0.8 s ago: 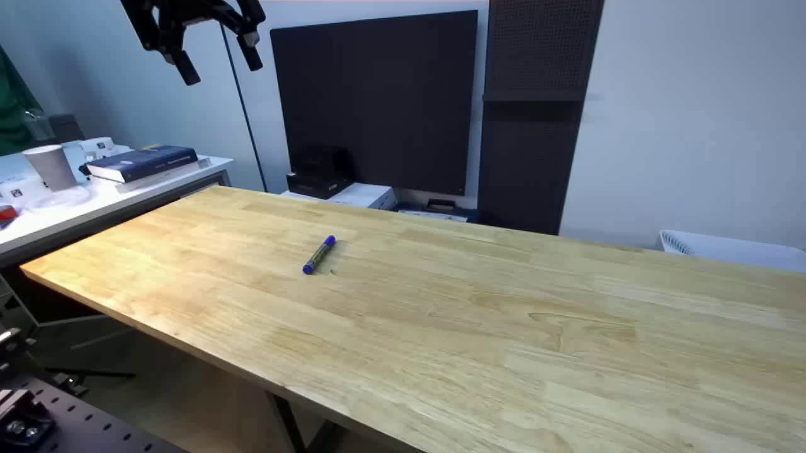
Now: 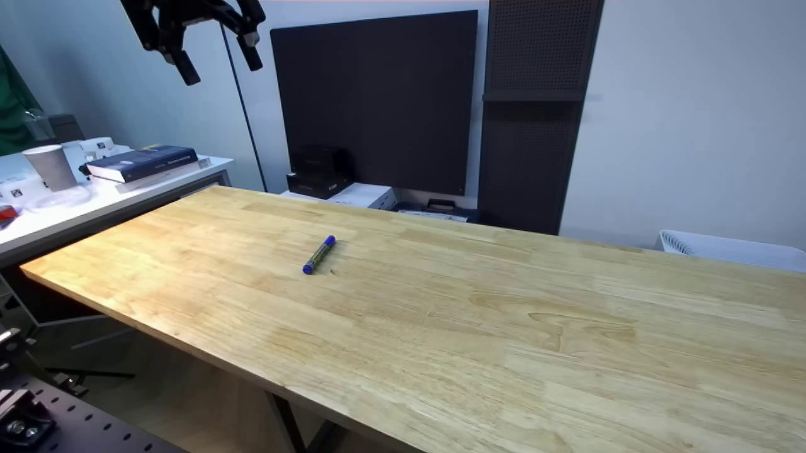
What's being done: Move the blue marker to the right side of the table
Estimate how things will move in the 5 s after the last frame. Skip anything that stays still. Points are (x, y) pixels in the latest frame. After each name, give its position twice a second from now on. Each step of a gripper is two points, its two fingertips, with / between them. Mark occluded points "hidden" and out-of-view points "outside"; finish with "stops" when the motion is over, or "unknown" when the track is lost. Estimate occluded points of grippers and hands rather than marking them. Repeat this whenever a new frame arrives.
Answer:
gripper: (256, 66)/(197, 80) (284, 59)/(229, 73) (343, 152)/(293, 153) (349, 160)/(299, 162) (332, 183)/(287, 185) (316, 199)/(275, 198) (342, 204)/(302, 207) (328, 236)/(288, 234) (339, 254)/(299, 251) (350, 259)/(310, 256) (339, 244)/(300, 244)

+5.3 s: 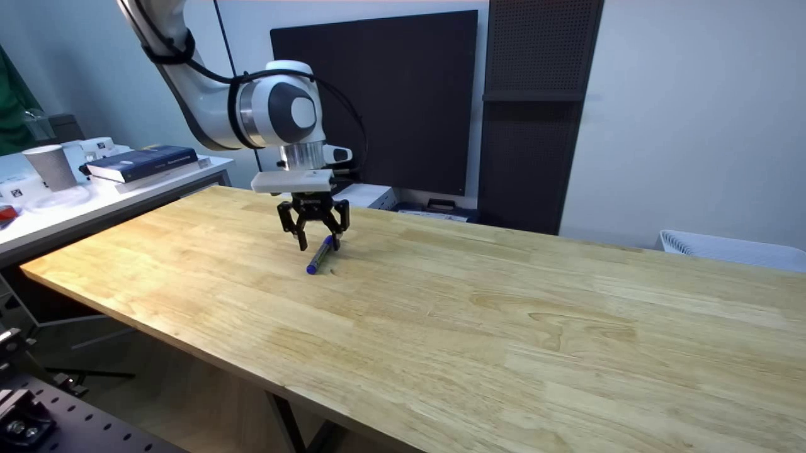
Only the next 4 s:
blue marker: (321, 254) (321, 255) (318, 231) (319, 206) (379, 203) (418, 248) (450, 286) (466, 298) (470, 299)
gripper: (336, 248)/(305, 249) (329, 256)/(318, 256) (329, 247)/(320, 247) (326, 206)/(316, 206) (388, 194)/(376, 193) (430, 253)/(417, 250) (453, 295)/(441, 292) (484, 308)/(472, 306) (488, 298)/(458, 293)

